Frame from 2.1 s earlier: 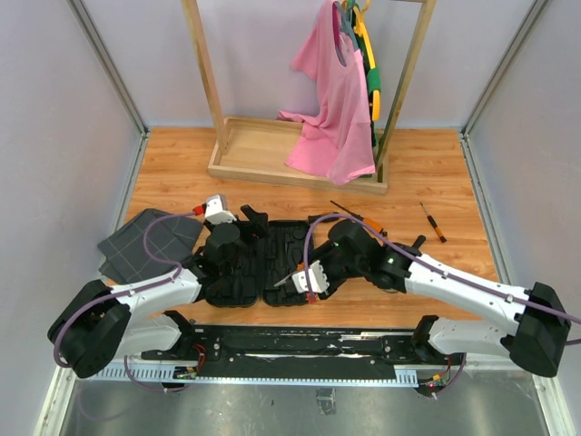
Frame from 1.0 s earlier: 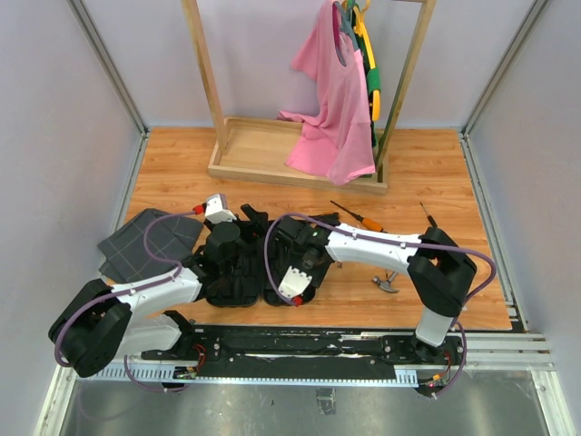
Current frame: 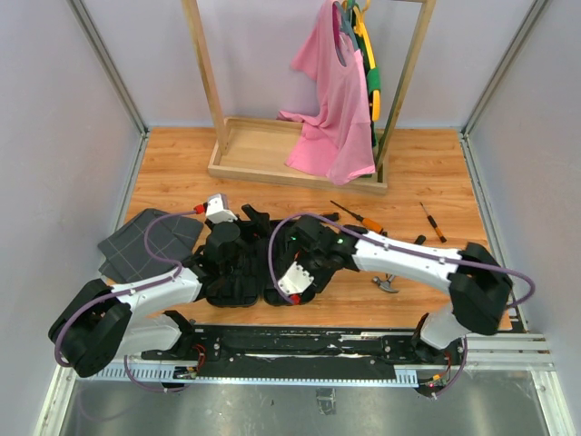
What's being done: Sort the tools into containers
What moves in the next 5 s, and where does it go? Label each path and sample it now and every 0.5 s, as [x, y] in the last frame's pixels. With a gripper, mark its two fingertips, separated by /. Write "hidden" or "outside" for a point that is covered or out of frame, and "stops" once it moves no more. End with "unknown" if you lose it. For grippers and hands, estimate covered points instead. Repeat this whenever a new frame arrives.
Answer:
robot's right gripper: [319, 265]/[299, 247] [300, 280]/[305, 250] [296, 252]/[319, 236] [294, 245]/[319, 246] [304, 250]/[319, 255] [308, 255]/[316, 257] [310, 253]/[315, 254] [312, 243]/[317, 244] [307, 238]/[312, 239] [301, 238]/[317, 239] [288, 242]/[312, 236]

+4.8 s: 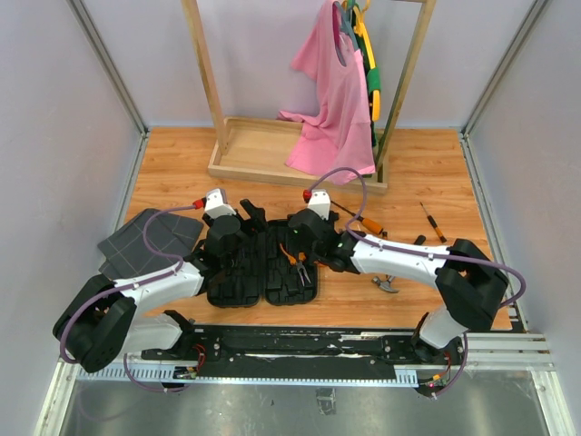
robot's left gripper: [237, 217]/[262, 208] [226, 215]/[247, 202] [228, 218]/[248, 204] stops
robot's right gripper: [292, 238]/[315, 235] [281, 246]/[306, 236] [280, 250]/[304, 237] [282, 252]/[302, 239] [287, 249]/[302, 239] [291, 245]/[308, 238] [293, 243]/[310, 239] [291, 246]/[309, 242] [291, 240]/[315, 235] [301, 227]/[332, 217] [290, 236]/[312, 228]

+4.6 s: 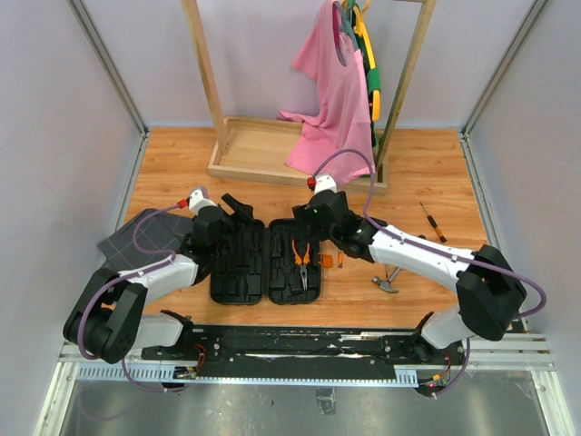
robot's left gripper: [230, 219]/[250, 206] [232, 221]/[251, 208] [241, 215]/[257, 208] [254, 238]/[272, 236] [257, 239]/[272, 239] [260, 236]/[271, 236] stops
robot's right gripper: [300, 229]/[329, 219] [289, 237]/[310, 230] [290, 239]/[310, 233] [291, 240]/[310, 234] [290, 239]/[309, 234] [299, 239]/[313, 236] [299, 237]/[319, 233] [289, 235]/[315, 228] [294, 234]/[315, 229] [298, 235]/[317, 230] [302, 237]/[312, 234]

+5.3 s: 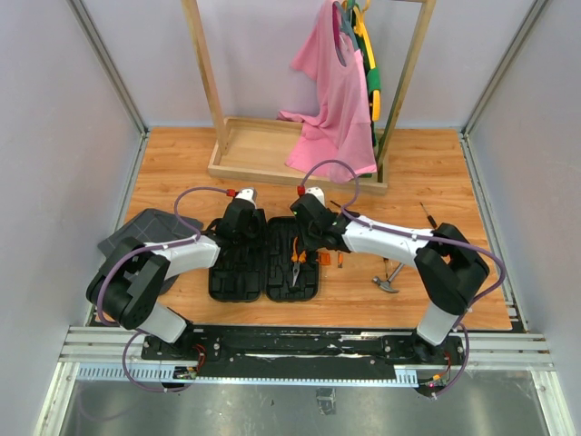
robot's right gripper: [304, 243]/[312, 241] [306, 245]/[310, 243] [304, 246]/[309, 244] [306, 245]/[309, 244] [307, 244]/[315, 244] [298, 244]/[309, 242] [296, 255]/[305, 253] [288, 252]/[297, 249] stops

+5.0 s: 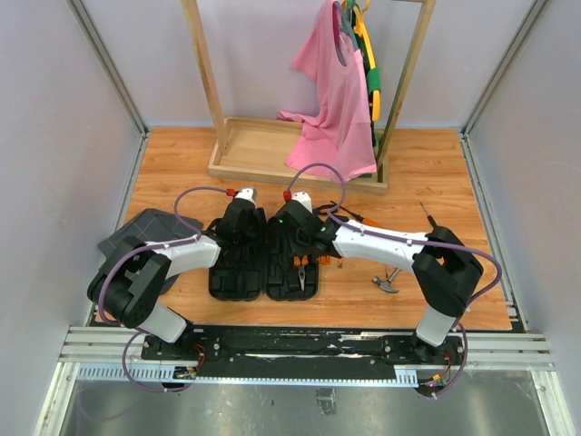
robot's right gripper: [291, 249]/[301, 246] [295, 254]/[307, 251] [295, 257]/[307, 254] [295, 258]/[305, 255] [296, 261]/[306, 258] [295, 262]/[305, 260] [297, 253]/[303, 250] [295, 241]/[301, 239] [288, 241]/[295, 240] stops

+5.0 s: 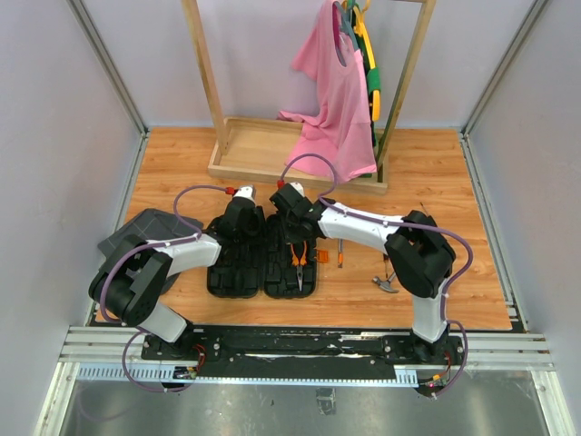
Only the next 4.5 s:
robot's left gripper: [260, 231]/[268, 230] [260, 231]/[268, 230] [260, 231]/[268, 230] [260, 231]/[268, 230] [260, 231]/[269, 230] [260, 231]/[269, 230] [260, 234]/[268, 231] [257, 237]/[268, 234] [253, 223]/[269, 221] [253, 212]/[270, 209]
robot's right gripper: [292, 242]/[293, 242] [292, 245]/[293, 245] [292, 243]/[293, 243] [291, 244]/[292, 244] [298, 244]/[306, 242] [329, 244]/[344, 241] [349, 245]/[366, 244] [352, 247]/[371, 246] [350, 244]/[373, 243] [354, 245]/[380, 245]

